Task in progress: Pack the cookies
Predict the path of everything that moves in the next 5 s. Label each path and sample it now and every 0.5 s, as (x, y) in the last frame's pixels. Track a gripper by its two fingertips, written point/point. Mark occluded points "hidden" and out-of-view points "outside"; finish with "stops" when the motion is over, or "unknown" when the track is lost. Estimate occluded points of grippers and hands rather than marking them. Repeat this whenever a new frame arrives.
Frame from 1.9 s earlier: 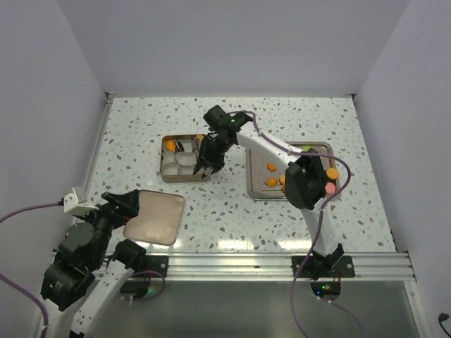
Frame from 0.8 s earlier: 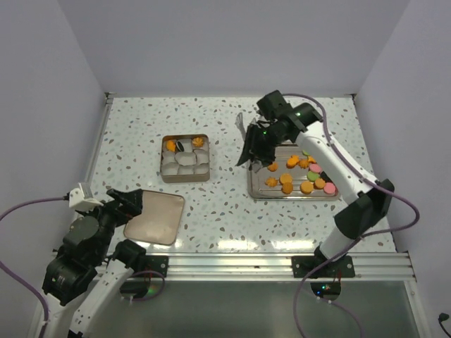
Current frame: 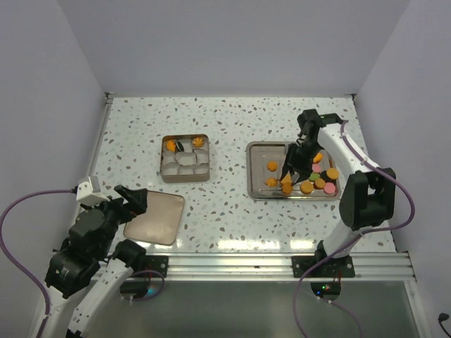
metal tongs: (291, 162) (290, 167) (291, 170) (292, 173) (291, 173) (289, 168) (287, 157) (278, 148) (275, 153) (285, 162) (288, 163)
orange fish-shaped cookie: hidden hidden hidden hidden (292, 160) hidden hidden hidden (293, 151) hidden hidden
robot's right gripper: (282, 180)/(291, 184) (280, 187)/(290, 191) (281, 189)/(290, 193) (283, 193)/(293, 198) (280, 192)/(290, 197) (280, 190)/(287, 194) (279, 185)/(286, 189) (256, 164)/(260, 166) (270, 173)/(276, 176) (276, 180)/(284, 184) (278, 183)/(287, 187)

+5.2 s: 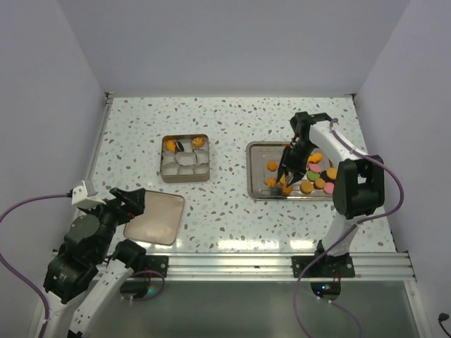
metal tongs: (288, 164) (286, 155) (283, 146) (224, 149) (186, 162) (177, 167) (174, 167) (174, 166) (184, 160) (242, 151) (287, 171)
orange fish-shaped cookie: hidden hidden hidden (215, 133) (176, 145) (171, 150) (169, 152) (169, 152) stops
robot's right gripper: (278, 182)/(286, 186) (279, 182)/(286, 185) (275, 167)/(282, 170) (217, 170)/(224, 172) (182, 185)/(188, 187) (172, 187)/(179, 188) (170, 187)/(176, 189) (169, 186)/(177, 188) (171, 180)/(179, 183) (233, 173)/(240, 176) (281, 192)/(290, 194)

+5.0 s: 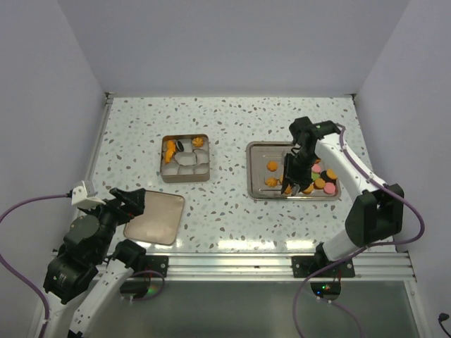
metal tongs: (290, 173) (291, 186) (291, 190) (291, 192) (283, 163) (238, 151) (192, 163) (192, 165) (191, 165) (194, 162) (230, 169)
round orange sandwich cookie: (285, 179) (285, 179) (285, 179) (285, 178) (279, 146) (230, 131) (182, 145) (184, 150) (182, 156) stops
robot's right gripper: (283, 193)/(291, 195) (286, 205)/(295, 207) (286, 209)/(297, 211) (287, 213)/(296, 215) (281, 187)/(289, 189) (227, 167)/(235, 168) (191, 184)/(199, 185) (190, 187)/(198, 188) (188, 188)/(198, 189) (193, 184)/(202, 186) (260, 185)/(269, 188)

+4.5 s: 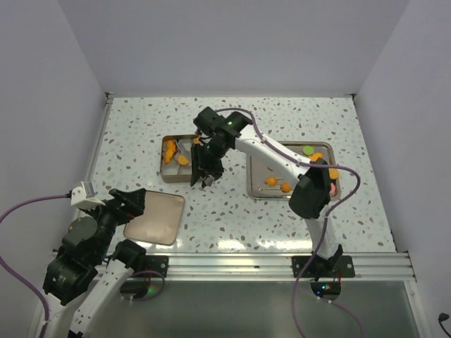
metal tongs: (194, 162) (230, 169) (266, 175) (275, 180) (275, 182) (269, 168) (224, 161) (208, 167) (210, 171) (209, 169) (208, 165)
small round orange cookie: (272, 166) hidden hidden (272, 165) (272, 165) (263, 160) (214, 148) (197, 152) (199, 158) stops
robot's right gripper: (193, 184)/(202, 186) (260, 185)/(270, 188) (270, 197)/(280, 198) (273, 204)/(283, 205) (272, 204)/(283, 205) (271, 198)/(278, 199) (218, 170)/(225, 171) (209, 188)/(216, 188) (211, 191)/(218, 191) (208, 192)/(216, 192) (206, 185)/(216, 186)

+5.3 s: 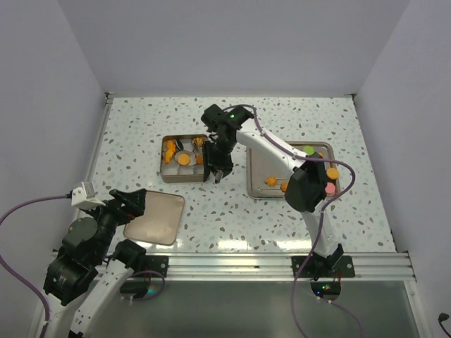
metal tongs: (207, 160) (244, 178) (275, 196) (275, 197) (274, 195) (271, 187) (268, 179) (217, 160) (181, 173) (180, 175) (186, 173)
orange swirl cookie: (271, 182) hidden hidden (271, 180) (269, 180) (264, 177) (260, 175) (210, 144) (172, 160) (173, 161) hidden
robot's right gripper: (206, 180)/(216, 181) (250, 183)/(261, 185) (273, 220)/(284, 222) (271, 219)/(282, 220) (271, 218)/(282, 219) (272, 216)/(281, 217) (266, 201)/(274, 202) (203, 179)/(211, 180) (178, 193)/(185, 193) (180, 197)/(188, 198) (177, 198)/(188, 199)

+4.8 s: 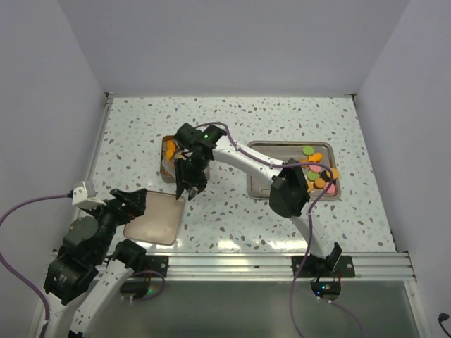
metal tongs: (179, 177) (198, 168) (244, 156) (294, 191) (292, 201) (290, 202) (290, 201) (284, 183) (232, 169) (193, 180) (192, 180)
small round orange cookie: hidden hidden (285, 187) (285, 187) (285, 187) (286, 186) (285, 185) (275, 177) (223, 153) (185, 165) (185, 165)
robot's right gripper: (178, 198)/(188, 199) (173, 192)/(184, 193) (249, 163)/(259, 166) (287, 212)/(298, 215) (286, 221)/(297, 225) (283, 222)/(294, 225) (284, 221)/(292, 224) (278, 204)/(286, 206) (229, 191)/(237, 191) (192, 203)/(200, 202) (191, 203)/(199, 203)

